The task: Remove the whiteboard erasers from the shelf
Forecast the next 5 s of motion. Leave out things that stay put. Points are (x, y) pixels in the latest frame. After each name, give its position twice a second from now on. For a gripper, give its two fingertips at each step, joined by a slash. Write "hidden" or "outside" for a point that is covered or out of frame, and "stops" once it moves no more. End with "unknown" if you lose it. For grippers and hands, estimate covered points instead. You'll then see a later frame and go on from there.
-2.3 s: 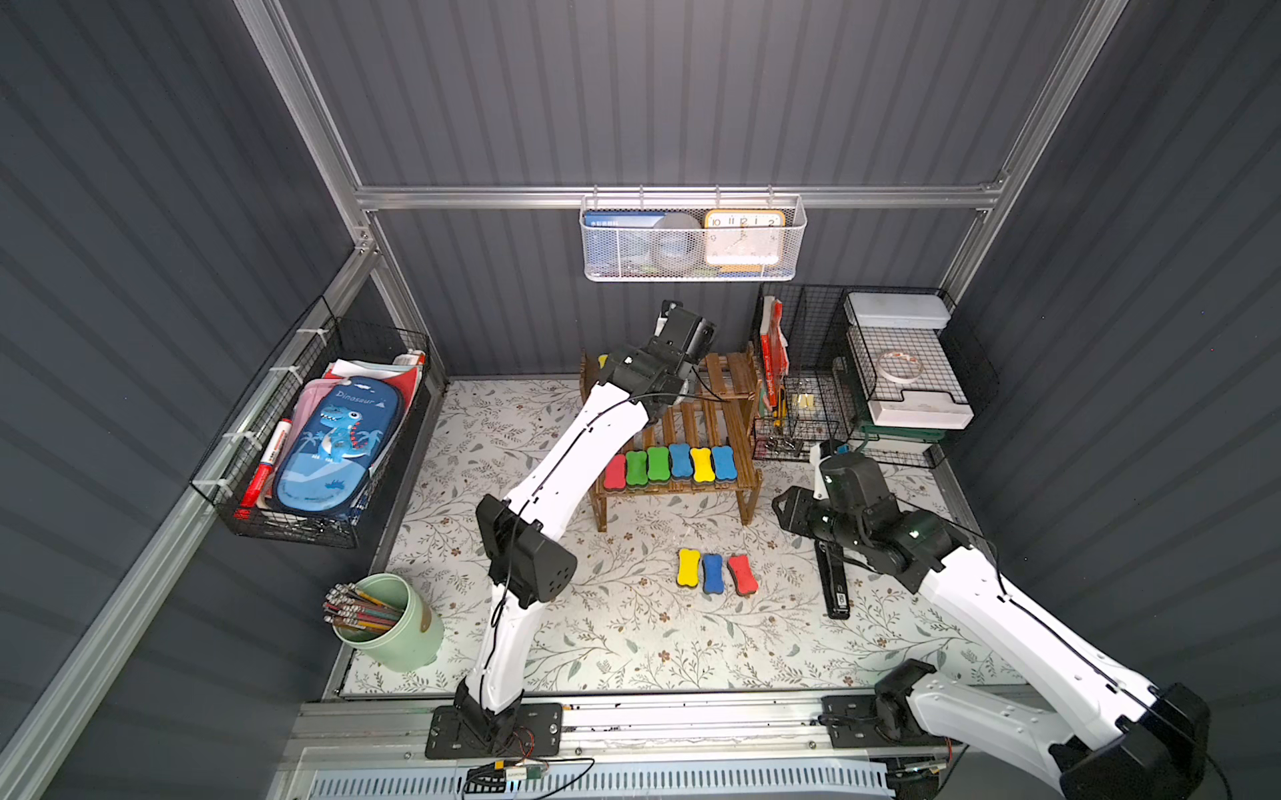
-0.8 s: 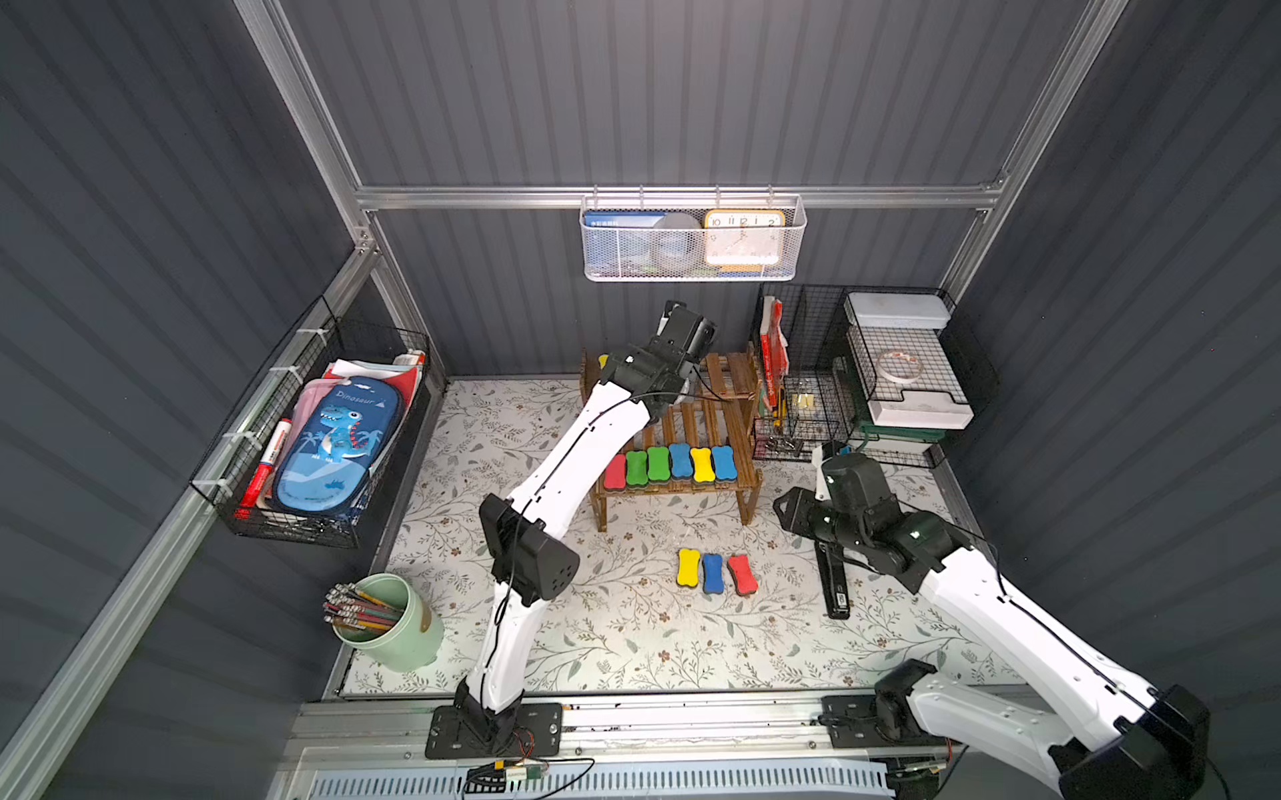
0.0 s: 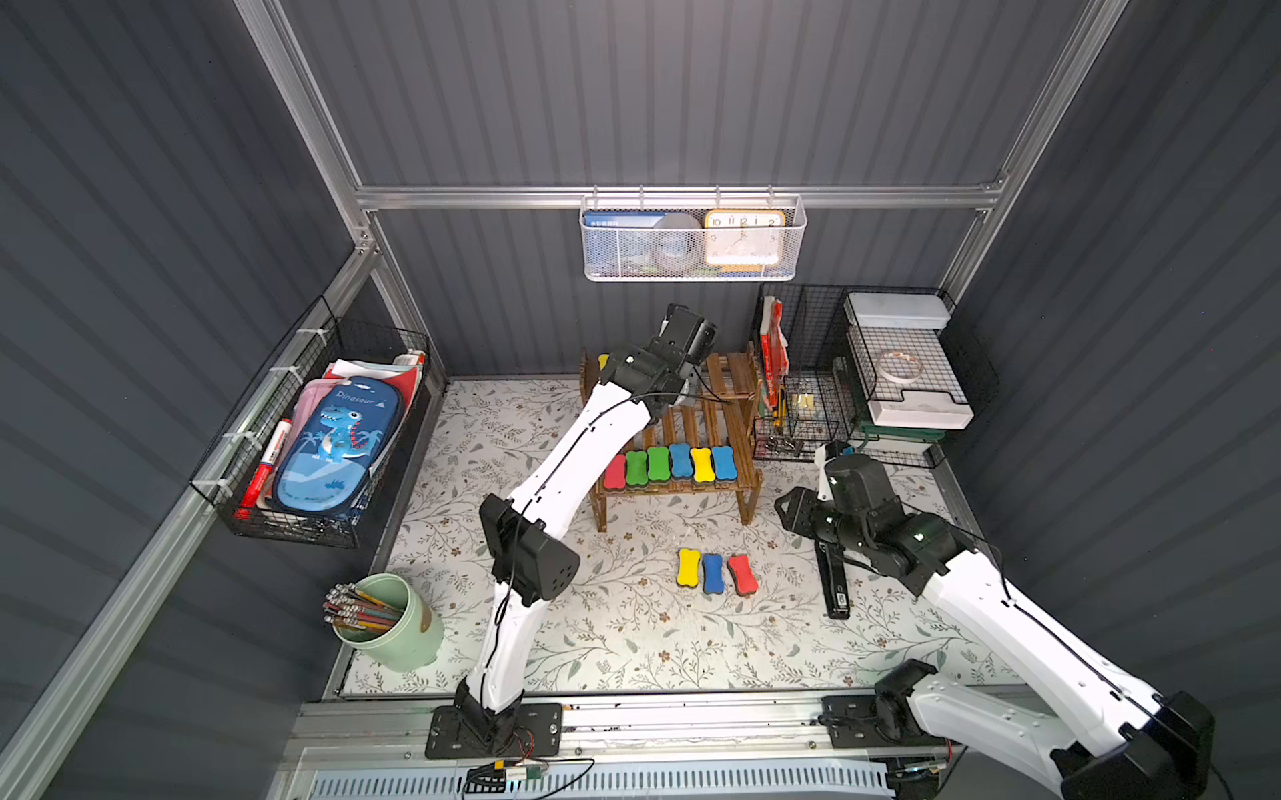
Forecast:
robot's left gripper: (656, 376)/(674, 380) (654, 401)/(671, 405) (633, 508)/(650, 512) (625, 576)/(641, 579) (648, 578)/(661, 582) (650, 570)/(671, 576) (646, 557)/(677, 565) (656, 394)/(696, 401) (636, 375)/(671, 382) (629, 365)/(662, 371) (624, 366)/(656, 371)

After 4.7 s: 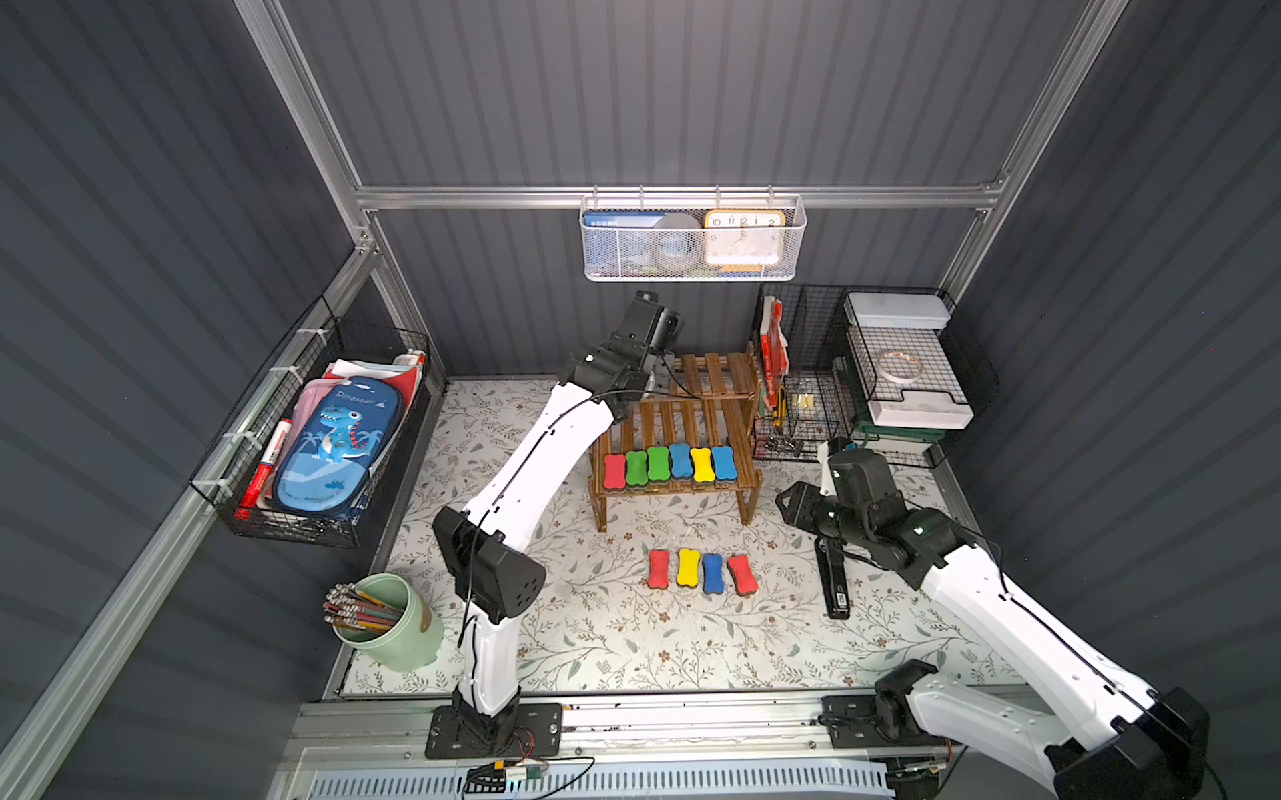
robot's left gripper: (624, 363)/(657, 369) (625, 369)/(656, 374) (622, 368)/(653, 373) (625, 369)/(651, 373) (630, 370)/(646, 373) (633, 364)/(649, 366) (610, 469)/(625, 470) (611, 556)/(624, 557) (622, 563)/(637, 564) (614, 566)/(640, 568) (620, 442)/(656, 442)

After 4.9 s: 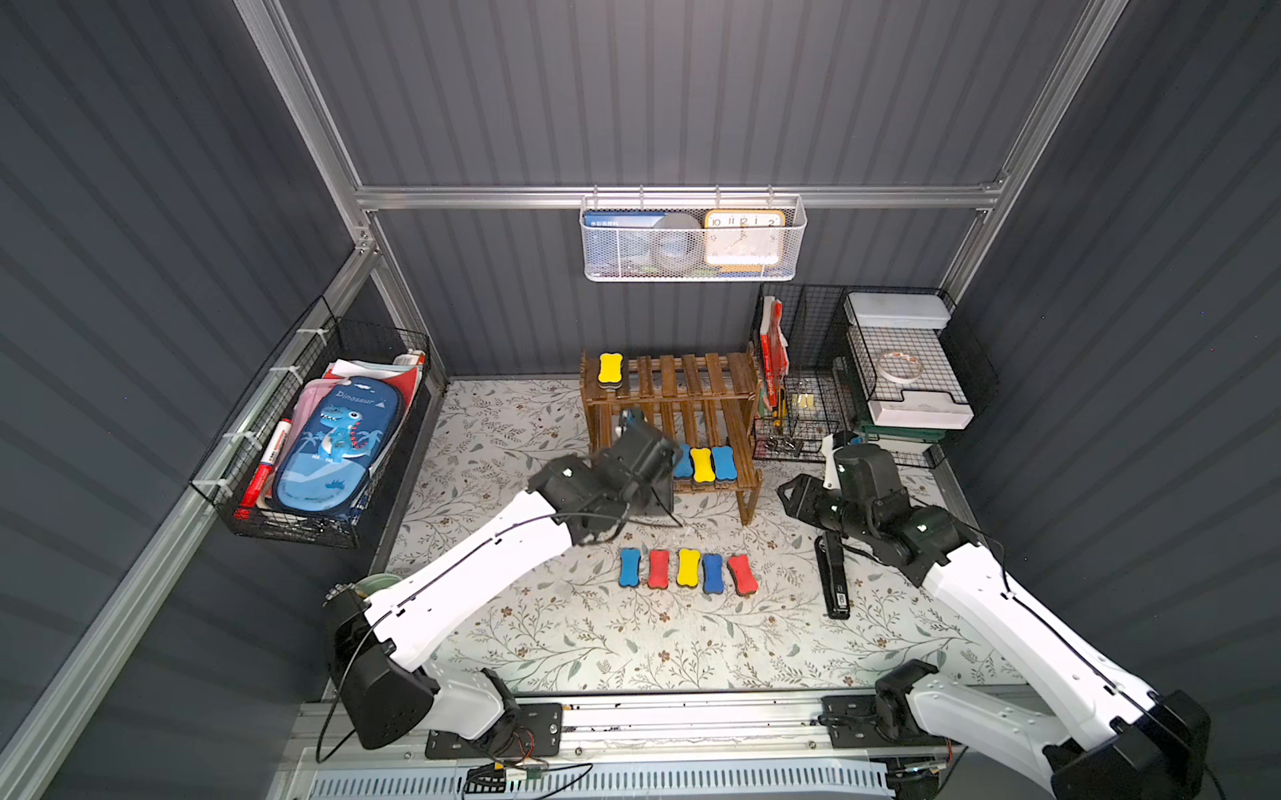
yellow eraser: (611, 368) hidden hidden hidden hidden hidden hidden hidden hidden (602, 568) (602, 568)
robot's left gripper: (628, 483)/(664, 484) (604, 365)/(641, 367) (596, 368)/(633, 372) (599, 368)/(629, 372) (604, 371)/(623, 373) (575, 460)/(595, 461) (589, 568)/(606, 567) (597, 573)/(613, 572) (589, 571)/(616, 570) (574, 537)/(626, 532) (568, 527)/(622, 524)
robot's right gripper: (779, 490)/(798, 496) (780, 490)/(799, 496) (781, 489)/(801, 496) (782, 489)/(801, 495) (783, 489)/(802, 495) (782, 487)/(801, 493) (781, 487)/(801, 493) (781, 487)/(801, 493) (781, 486)/(802, 493) (768, 487)/(785, 492) (717, 470)/(742, 470)

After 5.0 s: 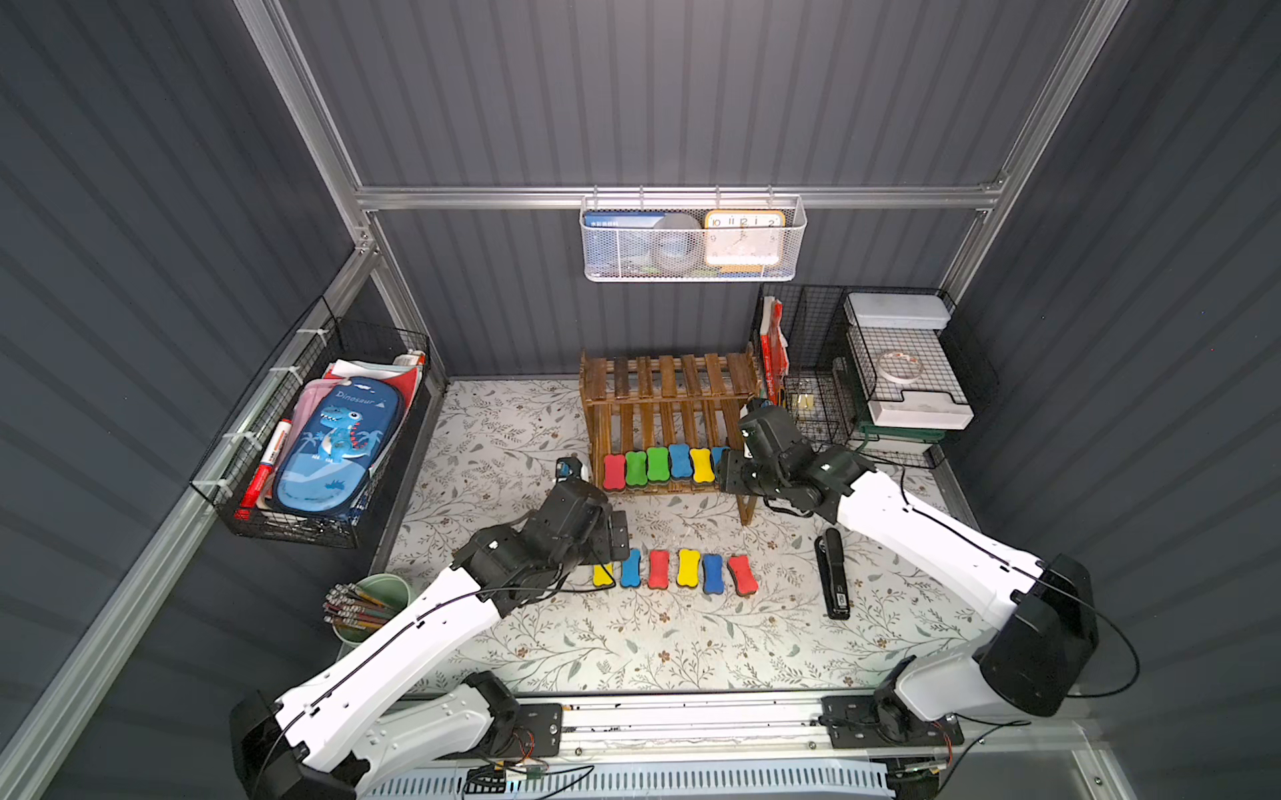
blue eraser: (725, 462) hidden hidden hidden hidden hidden hidden hidden hidden (749, 606) (749, 606)
robot's left gripper: (567, 527)/(622, 524) (566, 528)/(620, 527) (562, 531)/(617, 531) (559, 533)/(614, 533) (558, 534)/(613, 534) (556, 534)/(611, 535) (555, 535)/(611, 536) (556, 536)/(611, 537) (555, 536)/(611, 538) (549, 535)/(605, 536) (536, 538)/(593, 538)
robot's right gripper: (717, 469)/(742, 469) (712, 458)/(738, 457) (711, 460)/(735, 459) (712, 464)/(734, 464) (722, 457)/(739, 458) (740, 555)/(756, 556) (749, 612)/(765, 614) (740, 611)/(757, 611) (736, 605)/(760, 604) (721, 547)/(749, 547) (696, 469)/(724, 470)

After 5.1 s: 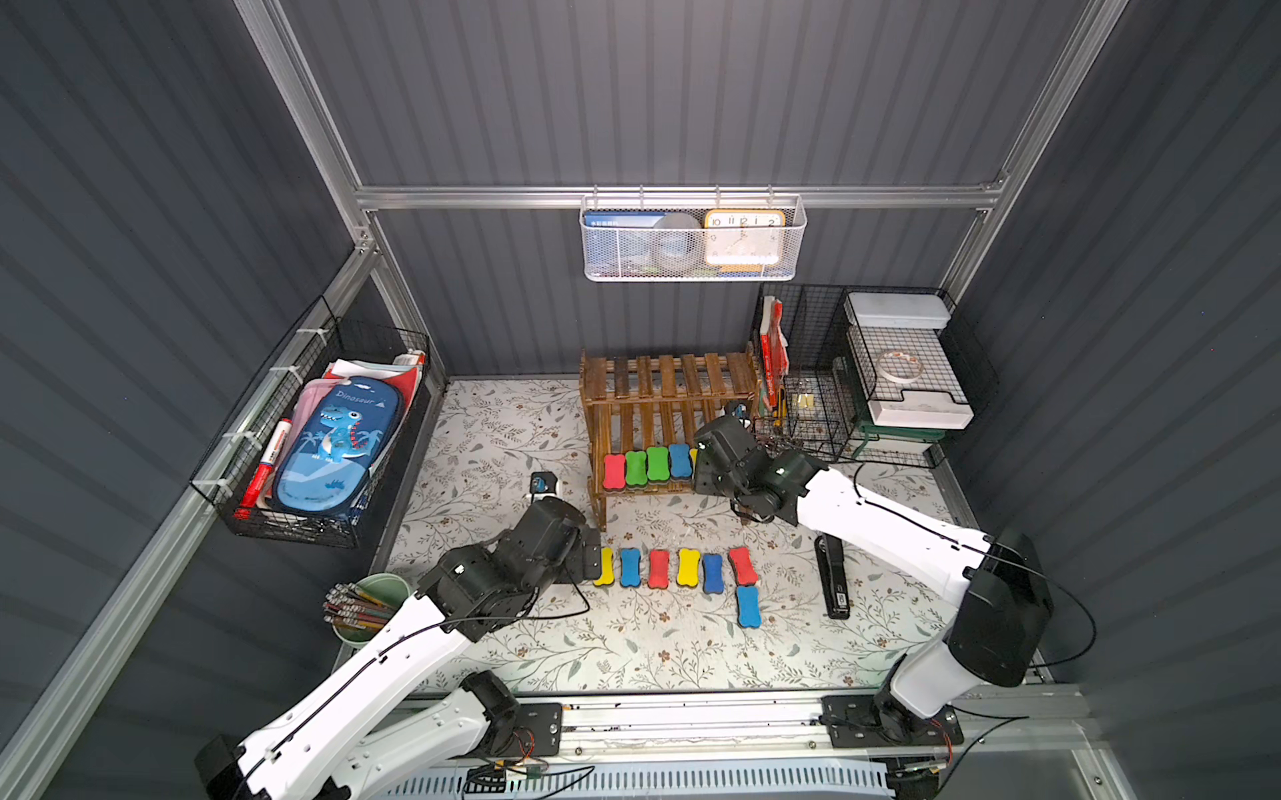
yellow eraser: hidden hidden hidden hidden (719, 466) hidden hidden hidden (721, 614) stops
robot's right gripper: (697, 467)/(723, 468) (692, 461)/(717, 463) (694, 463)/(715, 464) (694, 464)/(711, 464) (708, 469)/(722, 470) (725, 602)/(739, 602) (713, 618)/(727, 618) (710, 608)/(729, 607) (711, 601)/(735, 600) (669, 477)/(697, 475) (673, 460)/(698, 459)

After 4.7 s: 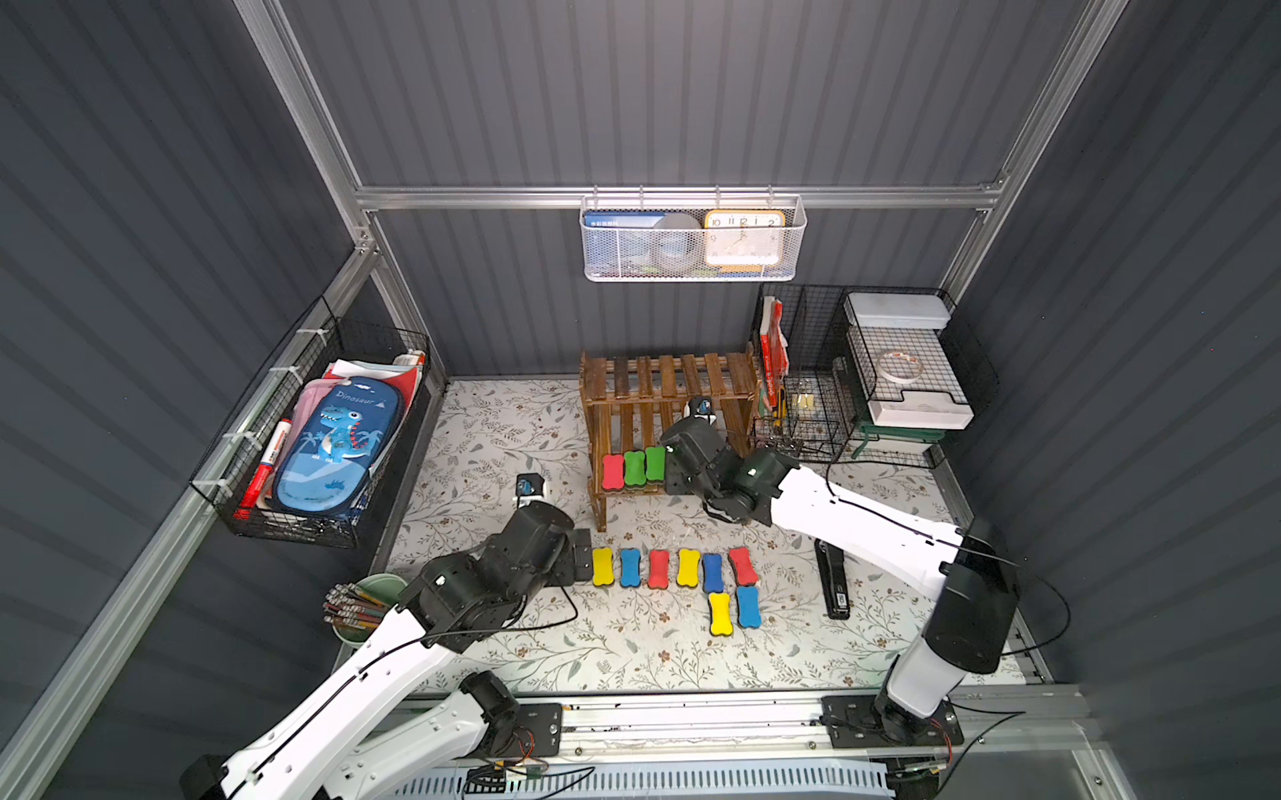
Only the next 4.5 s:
blue eraser: hidden hidden hidden hidden hidden hidden (699, 476) hidden hidden (693, 612)
robot's right gripper: (667, 463)/(694, 461) (668, 454)/(693, 453) (668, 456)/(691, 455) (669, 457)/(692, 457) (668, 456)/(691, 456) (672, 461)/(691, 462) (688, 471)/(703, 472) (701, 603)/(717, 603) (687, 618)/(701, 618) (683, 609)/(701, 608)

